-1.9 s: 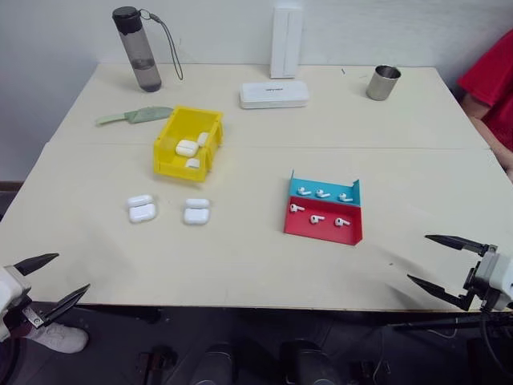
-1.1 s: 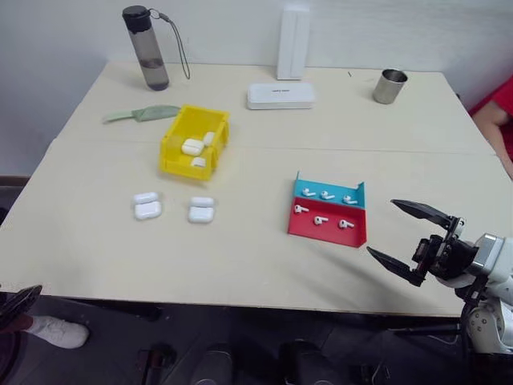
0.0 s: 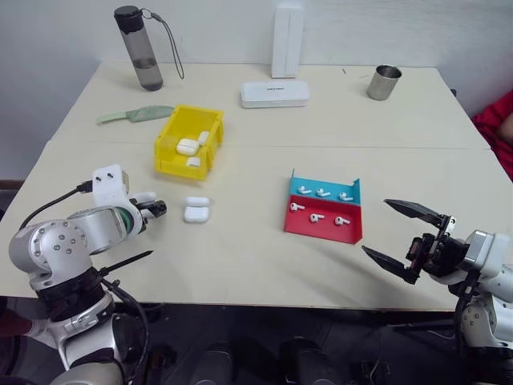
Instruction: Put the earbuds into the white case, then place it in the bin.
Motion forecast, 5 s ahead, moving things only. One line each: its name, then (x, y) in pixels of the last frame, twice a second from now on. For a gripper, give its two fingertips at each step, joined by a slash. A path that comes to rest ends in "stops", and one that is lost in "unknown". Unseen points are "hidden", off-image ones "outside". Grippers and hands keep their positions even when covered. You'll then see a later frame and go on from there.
white earbud charging case: (143, 205) (147, 205) (150, 203) (140, 194) (177, 201) (252, 241) (262, 262) (265, 263) (265, 264) (265, 267) (263, 269)
left gripper: (131, 208)/(164, 208) (134, 208)/(164, 209) (137, 207)/(166, 207) (132, 195)/(157, 203) (171, 197)/(192, 220) (246, 224)/(263, 268) (257, 240)/(271, 287) (261, 242)/(276, 288) (261, 243)/(277, 289) (261, 246)/(276, 291) (259, 248)/(273, 294)
right gripper: (384, 201)/(362, 246) (385, 200)/(362, 245) (384, 207)/(361, 252) (388, 208)/(364, 252) (408, 216)/(381, 258) (472, 258)/(433, 289) (403, 215)/(385, 252) (356, 207)/(350, 234) (348, 210)/(345, 233) (347, 213)/(345, 233) (345, 215)/(343, 228)

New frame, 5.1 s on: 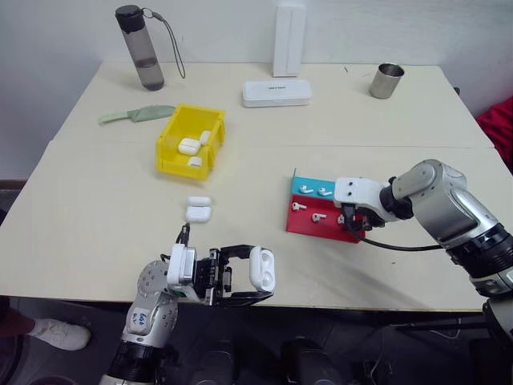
white earbud charging case: (262, 269) (261, 272) (254, 257) (256, 217) (261, 211) (261, 214) (265, 219) (270, 222) (267, 218) stops
white earbud: (344, 220) (343, 218) (331, 213) (299, 184) (274, 193) (275, 199) (277, 207) (282, 211) (277, 205) (271, 198) (276, 203)
left gripper: (258, 249)/(273, 294) (258, 251)/(272, 298) (250, 237)/(267, 281) (250, 203)/(269, 244) (254, 197)/(273, 241) (254, 201)/(273, 243) (258, 205)/(275, 248) (265, 206)/(280, 252) (261, 203)/(277, 247) stops
right gripper: (345, 216)/(343, 227) (343, 215)/(342, 222) (332, 208)/(328, 218) (294, 174)/(289, 192) (269, 183)/(265, 201) (270, 188)/(267, 206) (272, 197)/(269, 214) (277, 201)/(275, 218) (271, 194)/(269, 212) (265, 188)/(263, 206) (271, 193)/(268, 211)

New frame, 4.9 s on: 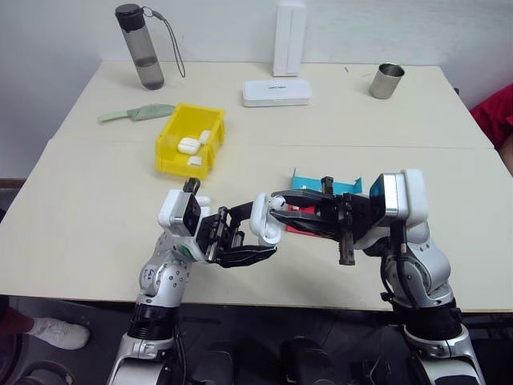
white earbud charging case: (266, 220) (264, 219) (268, 217) (276, 208) (258, 214) (249, 222) (249, 228) (251, 231) (254, 232) (253, 230) (252, 227)
white earbud: (277, 204) (272, 202) (272, 199) (282, 197) (265, 204) (255, 213) (255, 218) (256, 221) (259, 223) (259, 220) (258, 216)
white earbud: hidden hidden hidden hidden (354, 198) (342, 194) (352, 196) (350, 195) (345, 193) (340, 181) (336, 167)
left gripper: (259, 205)/(277, 249) (257, 203)/(276, 247) (260, 202)/(280, 244) (267, 192)/(288, 236) (249, 198)/(271, 241) (240, 207)/(263, 249) (240, 212)/(263, 255) (242, 216)/(265, 257) (245, 218)/(267, 259) (244, 215)/(267, 256) (243, 212)/(267, 252)
right gripper: (272, 193)/(269, 211) (266, 192)/(265, 210) (267, 190)/(266, 208) (271, 178)/(271, 233) (387, 206)/(374, 252) (417, 195)/(400, 230) (360, 171)/(352, 199) (345, 172)/(341, 189) (343, 182)/(341, 195) (340, 174)/(338, 185) (336, 160)/(333, 171)

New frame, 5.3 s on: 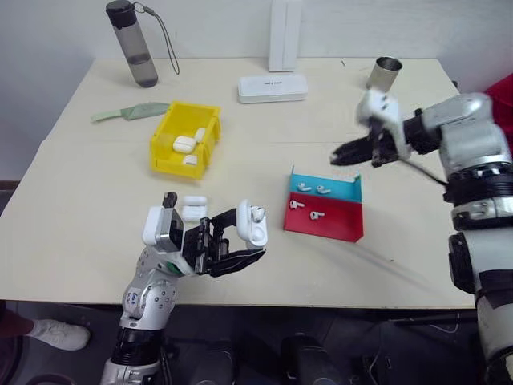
white earbud charging case: (252, 225) (254, 208) (258, 202) (261, 200) (262, 199) (262, 204) (271, 222) (282, 239) (222, 169) (176, 118) (171, 147)
white earbud: (257, 214) (260, 199) (264, 192) (268, 189) (268, 189) (269, 195) (276, 211) hidden hidden hidden hidden
white earbud: (333, 159) (306, 162) (281, 184) (270, 198) (270, 203) (270, 212) (277, 226) hidden hidden hidden hidden
left gripper: (243, 209)/(266, 250) (245, 196)/(268, 235) (249, 191)/(273, 228) (252, 189)/(277, 226) (252, 189)/(277, 224) (255, 193)/(275, 227) (268, 208)/(279, 242) (284, 223)/(286, 257) (216, 159)/(232, 181) (163, 115)/(190, 125) (161, 123)/(190, 141)
right gripper: (333, 152)/(330, 163) (305, 154)/(302, 166) (280, 176)/(276, 190) (270, 190)/(266, 204) (269, 191)/(270, 215) (285, 194)/(289, 227) (316, 209)/(315, 227) (274, 229)/(273, 233) (351, 198)/(329, 219) (399, 166)/(358, 200) (390, 174)/(350, 209)

